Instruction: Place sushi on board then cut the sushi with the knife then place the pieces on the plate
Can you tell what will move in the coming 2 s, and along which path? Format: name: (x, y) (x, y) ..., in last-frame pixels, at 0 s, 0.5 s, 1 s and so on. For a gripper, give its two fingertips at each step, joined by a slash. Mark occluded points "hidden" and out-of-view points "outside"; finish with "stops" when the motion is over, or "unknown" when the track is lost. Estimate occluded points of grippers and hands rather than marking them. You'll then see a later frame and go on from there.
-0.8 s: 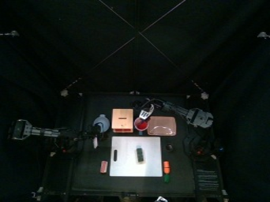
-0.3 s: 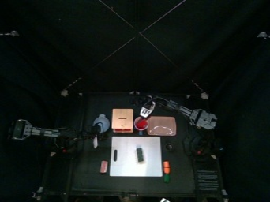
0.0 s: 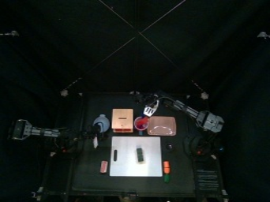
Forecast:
red plastic knife: (143, 121) (143, 121) (147, 131) (148, 139) (146, 143)
robot's left gripper: (110, 136)/(110, 136) (111, 135)/(111, 135) (111, 134)/(111, 134) (118, 139)/(117, 143) (128, 140)/(127, 150)
robot's right gripper: (150, 117)/(151, 116) (151, 120)/(152, 118) (160, 131)/(160, 129) (160, 145)/(160, 143) (159, 146)/(159, 144)

